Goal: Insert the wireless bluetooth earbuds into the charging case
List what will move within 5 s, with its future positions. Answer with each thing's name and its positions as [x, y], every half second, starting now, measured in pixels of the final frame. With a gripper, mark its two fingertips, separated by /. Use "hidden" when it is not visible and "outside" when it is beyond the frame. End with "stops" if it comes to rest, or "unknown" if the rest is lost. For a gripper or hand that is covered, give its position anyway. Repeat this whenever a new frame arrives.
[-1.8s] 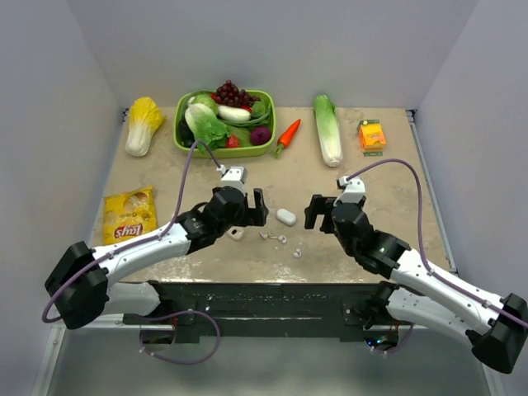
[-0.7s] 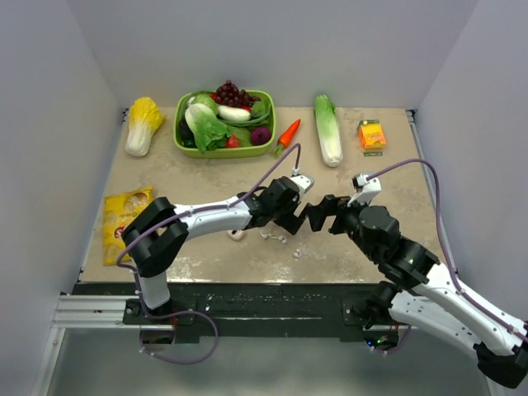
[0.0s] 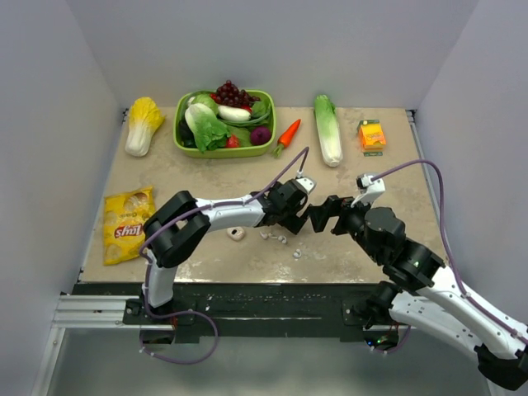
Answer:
white charging case: hidden hidden hidden hidden [259, 223] [265, 228] stops
robot's left gripper: [276, 209]/[297, 224] [274, 210]/[295, 224] [276, 211]/[293, 221] [268, 207]/[286, 218] [255, 215]/[270, 230] [263, 216]/[275, 238] [267, 218]/[278, 241] stops
robot's right gripper: [308, 207]/[335, 203] [309, 208]/[336, 204] [309, 208]/[336, 204] [314, 200]/[343, 198] [295, 202]/[324, 196] [276, 221]/[300, 209] [269, 229]/[291, 216] [268, 230]/[290, 216] [271, 225]/[294, 212] [271, 223]/[294, 209] [268, 230]/[290, 215]

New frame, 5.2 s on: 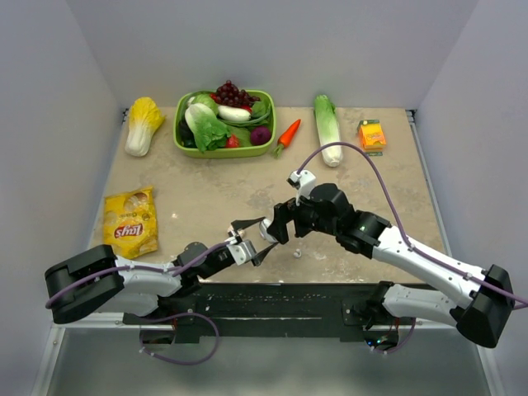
white charging case: [268, 230] [269, 229] [270, 229] [270, 229] [270, 227] [276, 224] [284, 214] [279, 217] [276, 222] [275, 227] [275, 228]
robot's left gripper: [266, 219]/[278, 241] [265, 218]/[277, 240] [265, 217]/[278, 239] [265, 217]/[278, 239] [265, 216]/[278, 238] [271, 209]/[287, 234] [261, 209]/[281, 234] [266, 218]/[275, 243] [279, 223]/[280, 246] [281, 227]/[281, 240] [281, 227]/[282, 240]
robot's right gripper: [269, 229]/[291, 215] [273, 224]/[295, 211] [272, 223]/[284, 215] [272, 223]/[280, 218] [275, 223]/[276, 222] [284, 218]/[285, 218] [287, 212]/[288, 212] [285, 208]/[285, 207] [282, 219]/[282, 219] stops

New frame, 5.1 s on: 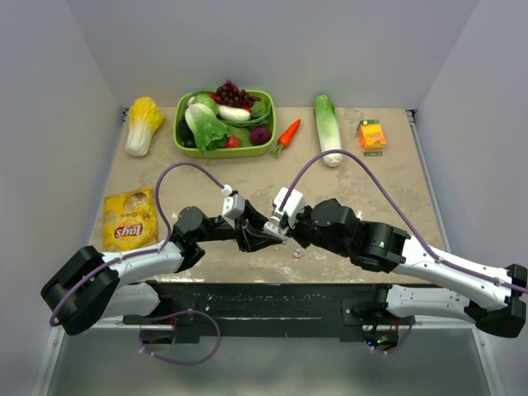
white charging case: [275, 229] [275, 231] [268, 228] [263, 226] [263, 227] [263, 230] [264, 232] stops
robot's left gripper: [281, 229]/[282, 240] [281, 231]/[281, 241] [266, 227]/[268, 234] [265, 225]/[267, 232] [266, 228]/[268, 235] [268, 233]/[269, 240] [270, 228]/[272, 246] [273, 235]/[274, 243] [275, 235]/[275, 245] stops
robot's right gripper: [281, 221]/[282, 221] [278, 226]/[283, 218] [285, 200]/[301, 188] [268, 220]/[281, 203] [265, 227]/[273, 213] [268, 223]/[268, 223] [271, 227]/[271, 226] stops

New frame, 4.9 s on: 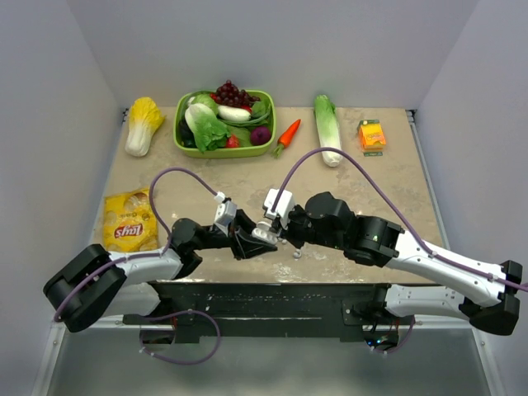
white charging case: [265, 233] [259, 238] [253, 242] [234, 233] [226, 228] [229, 227] [232, 227] stops
robot's left gripper: [277, 239]/[277, 246] [268, 230]/[269, 238] [265, 244]/[267, 252] [242, 223]/[246, 232] [239, 222]/[243, 231] [239, 222]/[243, 231] [246, 224]/[250, 232] stops
robot's right gripper: [271, 227]/[271, 226] [277, 210]/[294, 192] [285, 229]/[302, 220] [283, 232]/[295, 226] [281, 235]/[290, 231] [296, 243]/[306, 241] [300, 250]/[309, 249] [297, 253]/[306, 251] [294, 253]/[301, 251] [294, 252]/[296, 251] [291, 236]/[294, 235]

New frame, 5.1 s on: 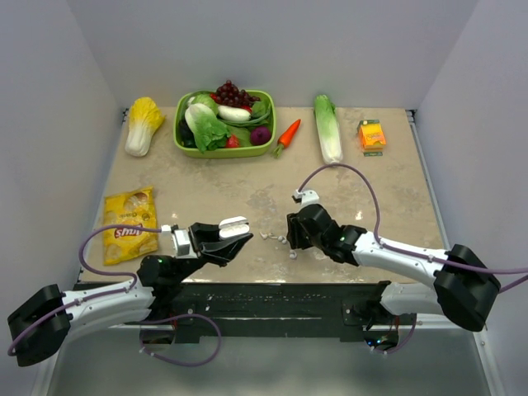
white charging case: [234, 227] [236, 228] [237, 228] [237, 228] [237, 228] [236, 228] [236, 228] [238, 229] [251, 240] [262, 260] [269, 259]
white earbud: [293, 254] [293, 254] hidden [293, 254] [293, 254] hidden hidden hidden [291, 215] [286, 249] [272, 263]
robot's left gripper: [248, 224]/[252, 233] [250, 225]/[254, 233] [251, 225]/[254, 233] [251, 225]/[254, 233] [250, 225]/[254, 233] [250, 225]/[253, 233] [250, 225]/[253, 233] [250, 225]/[253, 233] [264, 241]/[267, 249] [273, 268]/[272, 276] [281, 269]/[279, 276]
robot's right gripper: [288, 237]/[298, 234] [292, 253]/[304, 250] [291, 254]/[302, 251] [292, 252]/[303, 249] [292, 253]/[303, 250] [289, 253]/[295, 251] [286, 253]/[291, 251] [290, 251]/[290, 251] [294, 210]/[294, 210] [289, 252]/[289, 252] [273, 265]/[273, 264]

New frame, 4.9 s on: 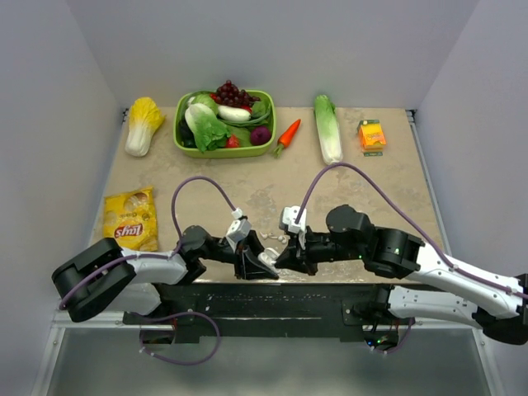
white charging case: [269, 259] [268, 262] [270, 263] [270, 260] [270, 259] [270, 258] [276, 247] [280, 238] stops
white earbud: [273, 263] [268, 264] [267, 259] [267, 256] [267, 255] [268, 254] [271, 243] [275, 234] [275, 231] [278, 235] [278, 239]
robot's left gripper: [281, 269]/[278, 276] [281, 272]/[278, 280] [282, 272]/[280, 279] [282, 268]/[280, 275] [282, 267]/[280, 274] [282, 267]/[281, 275] [292, 253]/[290, 262] [298, 242]/[295, 252] stops
robot's right gripper: [275, 263]/[275, 263] [269, 262]/[269, 261] [269, 259]/[269, 258] [269, 256]/[269, 256] [270, 255]/[270, 255] [269, 254]/[269, 254] [273, 243]/[273, 243] [277, 231]/[277, 231] [278, 229]/[278, 228] [281, 235]/[281, 234] [281, 239]/[281, 239]

